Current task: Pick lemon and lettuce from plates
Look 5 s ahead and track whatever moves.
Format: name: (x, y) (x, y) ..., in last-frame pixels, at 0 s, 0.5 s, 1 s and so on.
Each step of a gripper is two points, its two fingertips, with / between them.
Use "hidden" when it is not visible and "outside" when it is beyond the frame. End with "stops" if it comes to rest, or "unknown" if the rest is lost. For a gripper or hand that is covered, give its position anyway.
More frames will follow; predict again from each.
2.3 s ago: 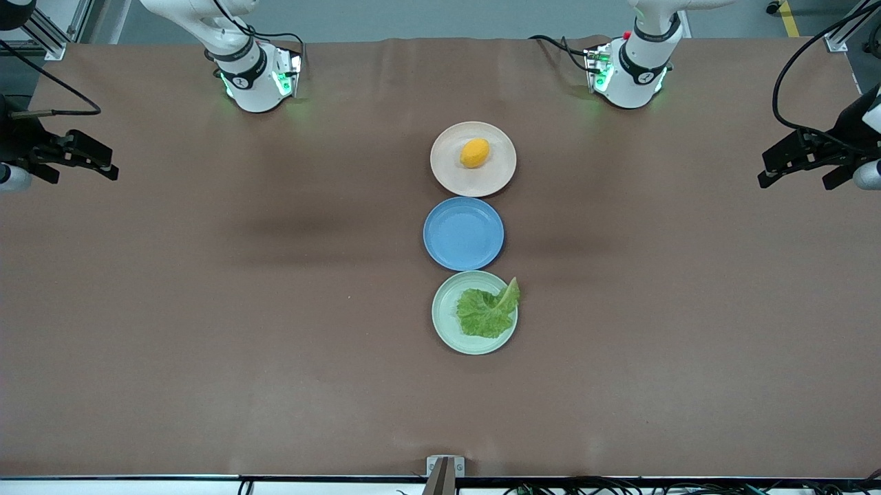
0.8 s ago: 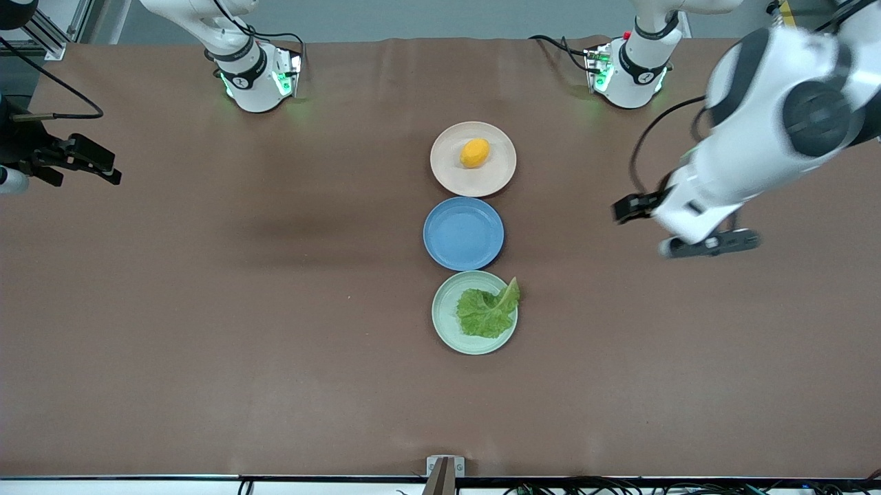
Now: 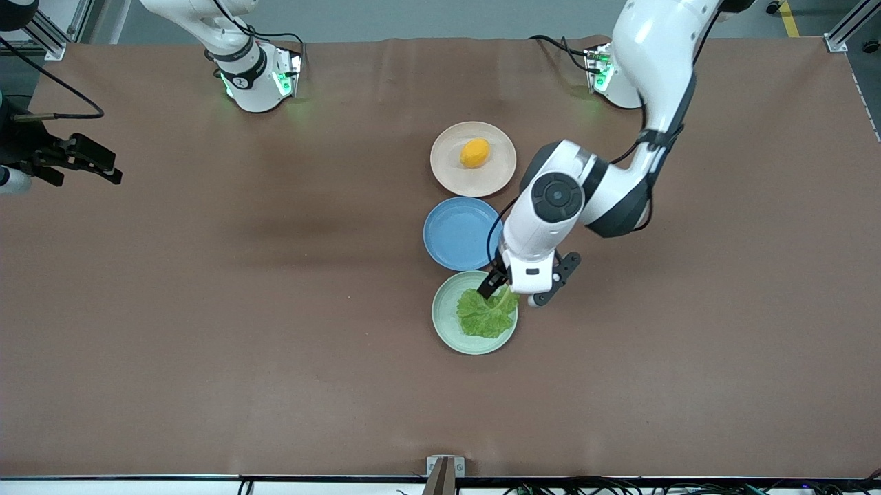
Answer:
green lettuce leaf: (489, 309) (489, 309) (489, 309) (489, 309) (489, 309) (490, 309) (496, 312) (566, 289) (611, 276) (637, 267) (630, 269)
robot's left gripper: (488, 291)/(513, 262) (473, 314)/(492, 284) (470, 311)/(488, 286) (472, 308)/(486, 290) (476, 304)/(482, 296) (477, 302)/(478, 301) (480, 307)/(481, 306) (555, 282)/(557, 280) (613, 260)/(614, 259) (624, 261)/(625, 260) (614, 264)/(616, 263)
robot's right gripper: (65, 181)/(118, 179) (65, 181)/(118, 179) (67, 177)/(120, 175) (66, 174)/(119, 172) (68, 200)/(121, 199) (96, 229)/(144, 229) (195, 208)/(240, 217) (320, 180)/(358, 197) (410, 149)/(440, 168) (440, 148)/(466, 167) (454, 150)/(478, 170)

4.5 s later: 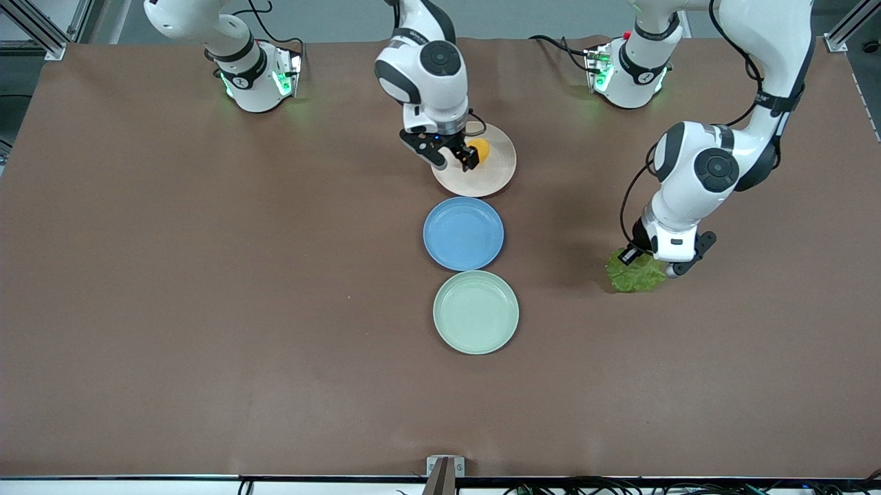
yellow lemon: (475, 153) (475, 153) (475, 154) (474, 156) (437, 167) (362, 190) (238, 237) (234, 253) (231, 267) (239, 271) (244, 272)
green lettuce leaf: (637, 267) (631, 269) (621, 275) stops
robot's left gripper: (625, 261)/(626, 260) (615, 264)/(616, 263) (616, 273)/(626, 263) (628, 274)/(654, 251) (651, 244)/(691, 234) (685, 216)/(731, 210) (717, 197)/(768, 192) (733, 196)/(787, 191) (740, 193)/(796, 191) (752, 194)/(808, 193) (747, 194)/(805, 193)
robot's right gripper: (438, 149)/(465, 168) (453, 149)/(477, 170) (462, 151)/(484, 170) (467, 153)/(483, 166) (449, 157)/(467, 171) (349, 192)/(372, 202) (222, 243)/(246, 247) (207, 261)/(230, 263) (219, 272)/(241, 274) (229, 275)/(251, 277) (233, 277)/(255, 278)

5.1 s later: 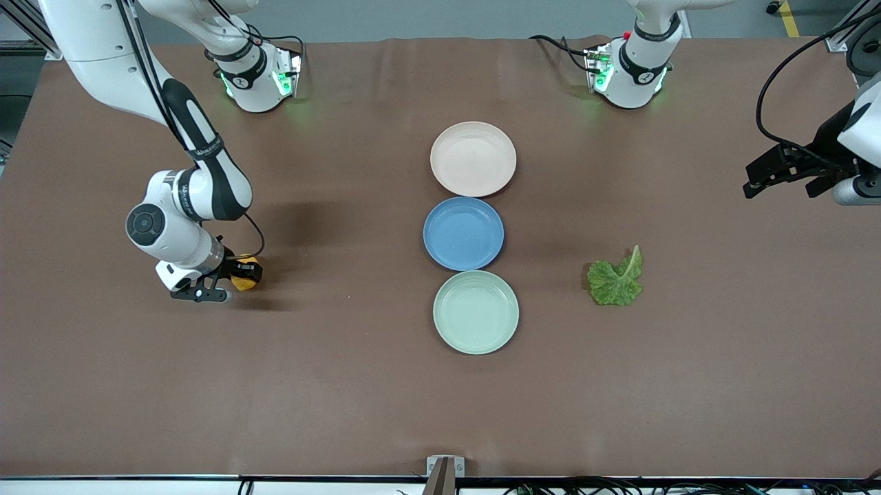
robot's right gripper: (233, 277)/(255, 278) (223, 277)/(257, 279) (182, 263)/(222, 264) (123, 234)/(168, 237) (79, 221)/(129, 225) (85, 222)/(135, 225) (83, 229)/(134, 229) (82, 208)/(134, 206) (71, 188)/(124, 186) (65, 188)/(119, 185) (61, 186)/(116, 184)

